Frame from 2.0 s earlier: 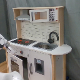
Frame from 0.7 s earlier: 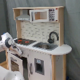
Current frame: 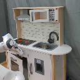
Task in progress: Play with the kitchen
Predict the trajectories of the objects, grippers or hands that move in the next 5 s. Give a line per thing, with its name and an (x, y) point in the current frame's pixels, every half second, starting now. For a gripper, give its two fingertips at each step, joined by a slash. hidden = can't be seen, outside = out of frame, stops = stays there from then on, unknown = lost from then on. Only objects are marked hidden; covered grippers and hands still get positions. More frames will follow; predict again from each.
white oven door with window and gray handle: (16, 68) (16, 68) (15, 69) (14, 69) (12, 70) (11, 70) (9, 70) (7, 70) (6, 70) (7, 70) (7, 70)
white robot gripper: (17, 54)/(22, 57) (17, 54)/(22, 57) (17, 57)/(22, 60) (16, 60)/(21, 63) (14, 60)/(18, 64) (13, 60)/(15, 65) (11, 60)/(11, 66) (8, 61)/(8, 66) (7, 60)/(6, 67) (9, 60)/(7, 66) (11, 59)/(9, 65)

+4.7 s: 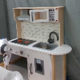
white robot gripper: (9, 60)/(8, 66) (12, 58)/(10, 64) (12, 57)/(10, 62) (13, 54)/(12, 59) (14, 50)/(13, 56) (14, 47)/(13, 52) (14, 44)/(12, 48) (13, 41)/(11, 45) (12, 38)/(11, 41) (10, 33)/(9, 37) (9, 28)/(8, 32)

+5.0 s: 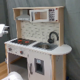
white robot gripper: (9, 28)/(8, 32) (9, 24)/(7, 30) (8, 22)/(8, 29) (9, 19)/(9, 28) (10, 17)/(10, 27) (13, 17)/(14, 27) (16, 17)/(18, 27) (20, 17)/(21, 27) (22, 16)/(25, 26) (25, 14)/(28, 25) (27, 13)/(30, 24)

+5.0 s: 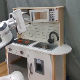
white robot gripper: (27, 13)/(30, 24) (30, 14)/(33, 24) (33, 14)/(36, 24) (35, 13)/(37, 23) (38, 12)/(39, 22) (36, 14)/(37, 21) (37, 17)/(37, 18) (36, 17)/(36, 18) (34, 16)/(34, 18) (34, 16)/(34, 17) (34, 15)/(35, 16)

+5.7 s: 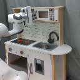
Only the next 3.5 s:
white robot gripper: (35, 15)/(35, 16) (35, 13)/(35, 15) (34, 11)/(34, 16) (32, 8)/(33, 18) (30, 8)/(33, 17) (30, 7)/(33, 15) (29, 6)/(32, 14) (27, 8)/(31, 14)

